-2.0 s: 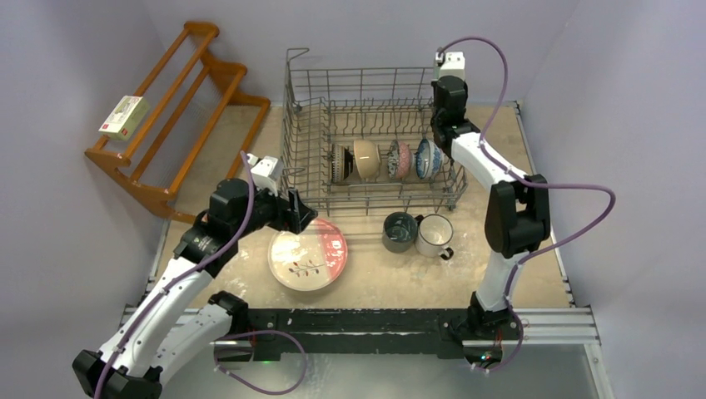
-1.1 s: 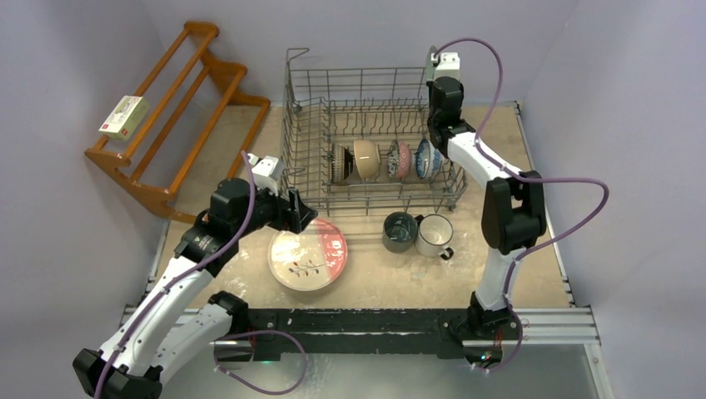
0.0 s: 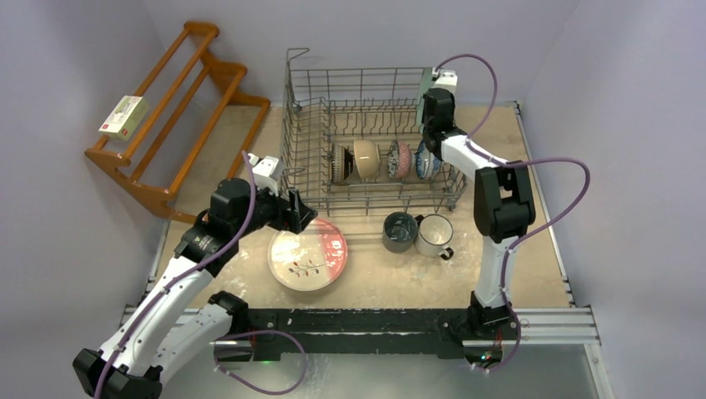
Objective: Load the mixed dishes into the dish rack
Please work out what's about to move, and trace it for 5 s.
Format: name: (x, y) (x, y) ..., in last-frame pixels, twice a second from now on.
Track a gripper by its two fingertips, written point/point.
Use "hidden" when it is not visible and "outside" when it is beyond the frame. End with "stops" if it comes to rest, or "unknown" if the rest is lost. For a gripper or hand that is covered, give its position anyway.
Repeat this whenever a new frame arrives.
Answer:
robot's left gripper: (292, 203)/(316, 212) (292, 203)/(316, 212) (291, 204)/(315, 212) (288, 204)/(313, 211) (277, 218)/(303, 217) (265, 240)/(291, 230) (266, 253)/(290, 243) (262, 262)/(286, 250) (274, 255)/(297, 245) (277, 249)/(299, 240) (281, 249)/(303, 241)
robot's right gripper: (433, 108)/(438, 108) (425, 104)/(448, 107) (432, 77)/(460, 84) (408, 110)/(434, 113) (382, 159)/(405, 153) (354, 221)/(371, 209) (338, 252)/(356, 242) (332, 257)/(351, 249) stops

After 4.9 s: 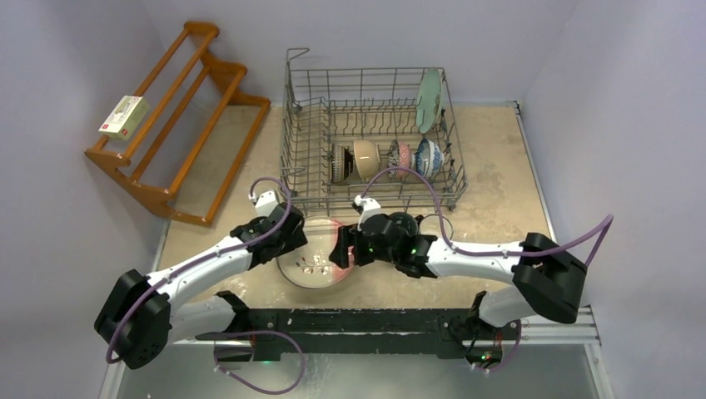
cream and pink plate with twig pattern: (314, 252) (324, 255) (341, 261) (348, 263) (348, 263) (349, 263) (349, 260) (353, 261) (354, 262) (356, 258) (357, 253)
red-rimmed plate: hidden (323, 252) (338, 258) (344, 260) stops
robot's left gripper: (280, 249)/(302, 241) (288, 252)/(309, 245) (310, 261)/(331, 255) (303, 265)/(326, 261) (290, 259)/(316, 257) (306, 257)/(316, 256) (308, 256)/(316, 256) (309, 256)/(318, 256) (307, 242)/(333, 245) (304, 236)/(331, 238) (310, 237)/(332, 237)
robot's right gripper: (331, 256)/(351, 250) (350, 246)/(373, 243) (360, 260)/(381, 259) (367, 255)/(388, 256) (377, 264)/(397, 267) (373, 268)/(387, 271) (379, 267)/(380, 267) (383, 265)/(384, 266) (388, 265)/(388, 265) (391, 261)/(391, 261) (394, 256)/(394, 256)

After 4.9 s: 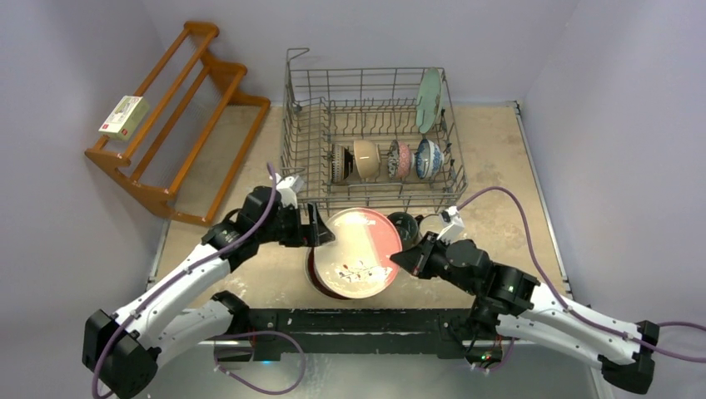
cream and pink plate with twig pattern: (357, 254) (357, 251) (357, 247) (358, 242) (359, 239) (359, 238) (359, 236) (359, 231) (359, 214) (363, 181) (381, 129)
robot's left gripper: (310, 236)/(333, 237) (325, 247)/(337, 245) (333, 250)/(334, 249) (333, 245)/(334, 245) (333, 239)/(333, 240) (333, 237)/(332, 238) (333, 235)/(332, 236) (331, 221)/(335, 225) (309, 206)/(328, 210) (290, 198)/(315, 204) (287, 202)/(312, 209)
robot's right gripper: (393, 256)/(393, 256) (394, 255)/(394, 255) (393, 249)/(393, 249) (396, 244)/(396, 244) (385, 240)/(393, 241) (380, 239)/(384, 238) (379, 236)/(380, 235) (379, 231)/(380, 231) (378, 214)/(380, 214) (380, 181)/(383, 180) (391, 132)/(395, 132)

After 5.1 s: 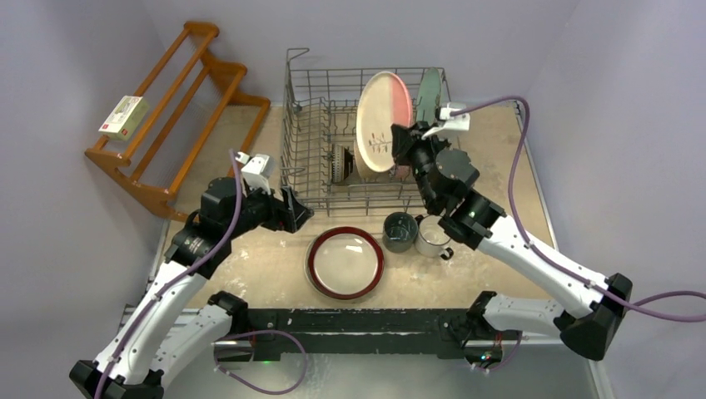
cream and pink plate with twig pattern: (384, 121) (397, 92) (410, 77) (415, 81) (419, 80) (415, 87) (413, 95) (413, 98) stops
robot's right gripper: (395, 124)/(399, 124) (408, 86)/(413, 87) (418, 71)/(422, 71) (423, 77)/(426, 77) (427, 72)/(431, 72) (421, 79)/(425, 78) (418, 85)/(421, 85) (415, 91)/(422, 91) (410, 87)/(435, 90) (421, 68)/(448, 73) (418, 104)/(444, 109)

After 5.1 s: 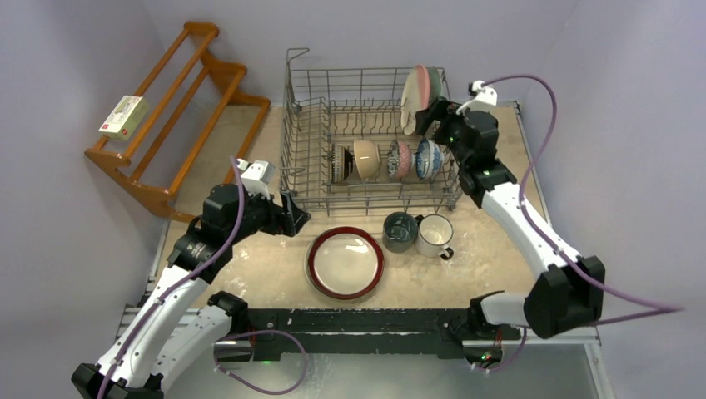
robot's left gripper: (284, 208)/(309, 214) (274, 209)/(304, 212) (277, 219)/(304, 220) (298, 242)/(321, 243) (300, 256)/(320, 257) (306, 259)/(314, 259) (309, 257)/(310, 257) (309, 254)/(311, 254) stops
robot's right gripper: (419, 112)/(448, 120) (418, 157)/(445, 161) (411, 196)/(434, 196) (380, 239)/(401, 238) (366, 264)/(386, 263) (370, 269)/(387, 269) (370, 269)/(387, 270) (372, 273)/(387, 274) (374, 269)/(386, 272) (375, 265)/(380, 266) (378, 263)/(378, 264)

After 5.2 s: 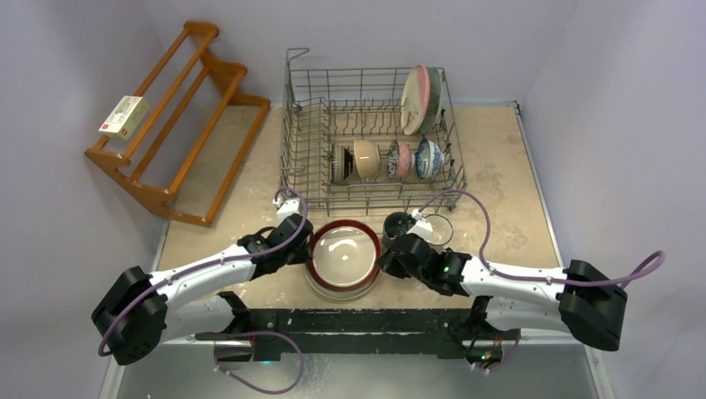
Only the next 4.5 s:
red-rimmed plate: (344, 256) (351, 261) (354, 263) stops
robot's left gripper: (306, 251)/(307, 251) (313, 257)/(314, 257) (317, 257)/(319, 257) (321, 256)/(322, 256) (321, 256)/(323, 256) (318, 259)/(320, 259) (304, 262)/(321, 263) (306, 246)/(328, 248) (314, 254)/(332, 254) (327, 258)/(335, 258)
robot's right gripper: (377, 262)/(377, 262) (384, 270)/(384, 270) (385, 275)/(388, 276) (375, 278)/(385, 281) (379, 281)/(381, 282) (380, 280)/(381, 280) (386, 278)/(386, 278) (390, 275)/(390, 276) stops

